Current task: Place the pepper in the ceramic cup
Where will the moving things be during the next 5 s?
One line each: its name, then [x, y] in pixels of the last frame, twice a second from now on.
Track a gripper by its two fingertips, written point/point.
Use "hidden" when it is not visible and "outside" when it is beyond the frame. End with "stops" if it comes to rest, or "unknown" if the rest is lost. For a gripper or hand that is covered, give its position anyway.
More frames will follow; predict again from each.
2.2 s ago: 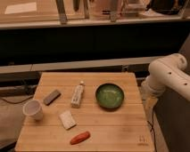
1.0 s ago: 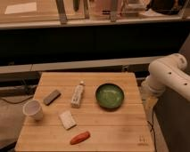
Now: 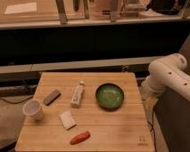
robot's right gripper: [146, 109]/[141, 88] [146, 109]/[141, 88] [146, 109]/[141, 88] [146, 109]/[141, 88] [146, 109]/[141, 88] [140, 111]/[133, 90] [136, 114]/[127, 92] [131, 117]/[120, 96] [122, 122]/[109, 101] [113, 125]/[99, 106] [109, 130]/[94, 112]

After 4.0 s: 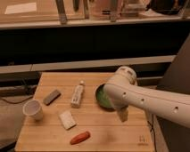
robot's right gripper: [122, 122]/[109, 101] [113, 125]/[99, 106] [109, 130]/[94, 112] [107, 133]/[92, 116] [103, 135]/[87, 119] [101, 136]/[86, 120] [96, 132]/[88, 124] [91, 128]/[90, 126] [90, 126]/[88, 125] [88, 126]/[86, 124] [85, 127]/[84, 125]

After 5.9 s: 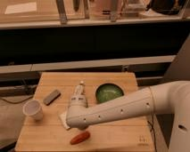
robot's right gripper: [82, 128]/[80, 126] [81, 128]/[80, 126] [83, 132]/[76, 124] [88, 136]/[75, 118] [90, 135]/[76, 117] [91, 136]/[78, 117] [91, 137]/[79, 117] [91, 137]/[80, 118] [88, 140]/[78, 119] [87, 142]/[78, 121] [86, 142]/[77, 121]

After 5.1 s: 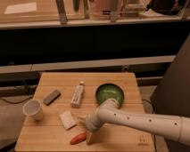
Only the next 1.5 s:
red pepper: [80, 138] [80, 138] [79, 137] [77, 134]
robot's right gripper: [86, 141]/[77, 121] [86, 141]/[77, 121] [83, 138]/[77, 126] [81, 132]/[80, 131]

